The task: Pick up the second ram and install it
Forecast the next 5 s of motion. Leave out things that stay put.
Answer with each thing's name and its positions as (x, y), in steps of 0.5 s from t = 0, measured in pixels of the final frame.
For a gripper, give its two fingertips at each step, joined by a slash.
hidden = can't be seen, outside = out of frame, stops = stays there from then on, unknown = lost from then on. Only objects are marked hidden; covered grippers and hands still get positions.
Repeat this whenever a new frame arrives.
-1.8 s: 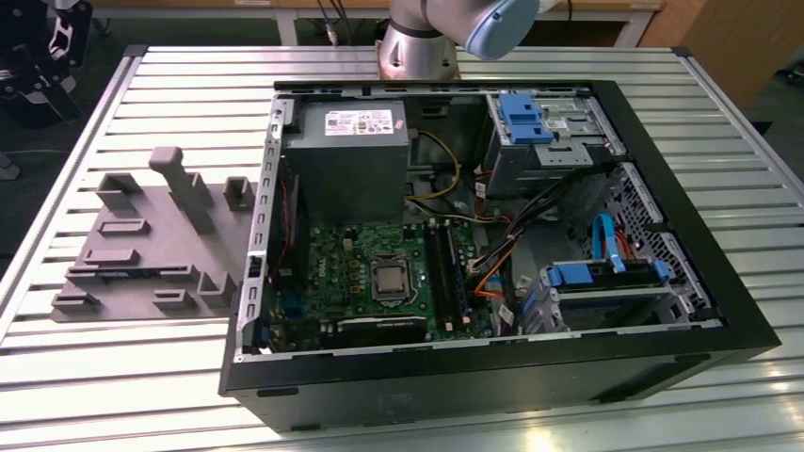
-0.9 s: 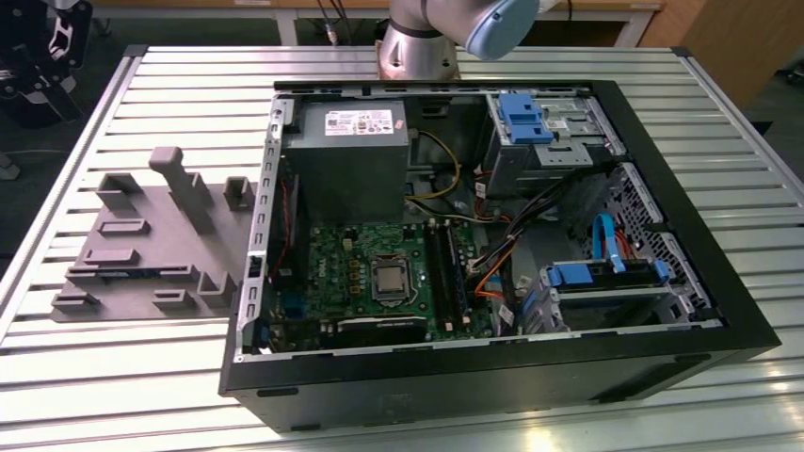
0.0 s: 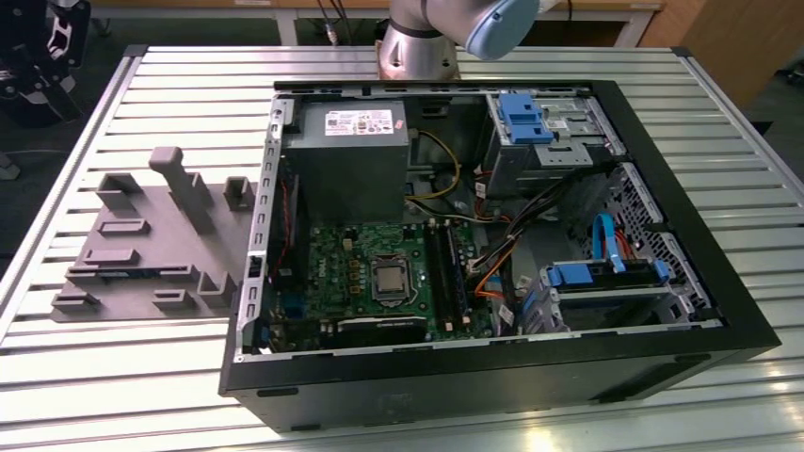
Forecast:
gripper: (74, 119)/(73, 119) (73, 120)/(72, 120) (73, 121)/(72, 122) (73, 123)/(73, 124) (74, 126)/(73, 126) (71, 130)/(70, 130) (69, 132)/(69, 132) (71, 135)/(70, 135) (68, 138)/(68, 138) (65, 141)/(65, 141) (67, 139)/(63, 144)

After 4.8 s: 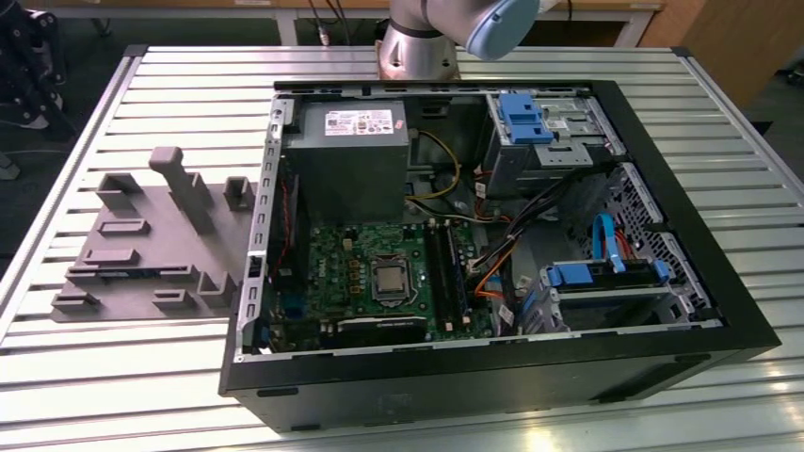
gripper: (65, 140)/(64, 141) (67, 139)/(63, 145) (69, 139)/(62, 150) (71, 138)/(61, 154) (74, 133)/(58, 159) (76, 131)/(56, 161) (79, 138)/(60, 168) (81, 151)/(61, 182) (84, 160)/(65, 191) (85, 174)/(66, 206) (88, 183)/(69, 216)

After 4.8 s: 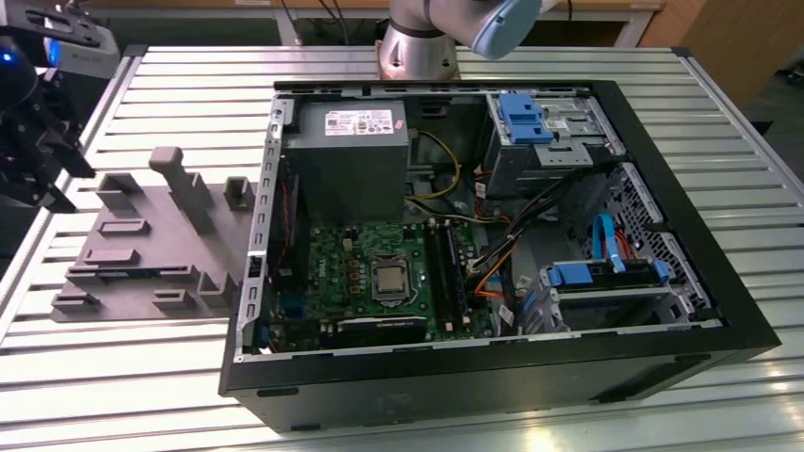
gripper: (86, 180)/(67, 213) (91, 187)/(72, 219) (93, 196)/(79, 222) (95, 202)/(82, 228) (99, 208)/(85, 234) (102, 215)/(89, 241) (104, 223)/(92, 249) (108, 230)/(95, 255) (112, 235)/(99, 261) (115, 240)/(103, 266) (118, 247)/(107, 273)

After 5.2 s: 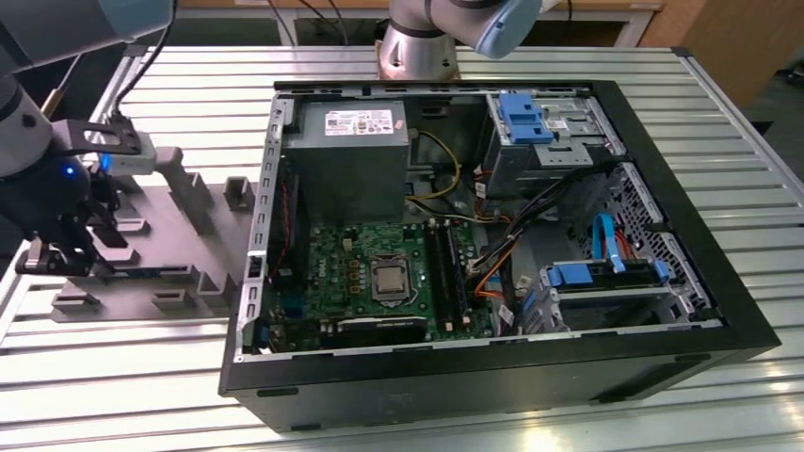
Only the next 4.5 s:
gripper: (119, 250)/(108, 275) (123, 255)/(112, 280) (126, 259)/(115, 284) (128, 261)/(118, 286) (129, 261)/(118, 286) (132, 264)/(121, 289) (132, 265)/(122, 289) (132, 268)/(124, 287) stops

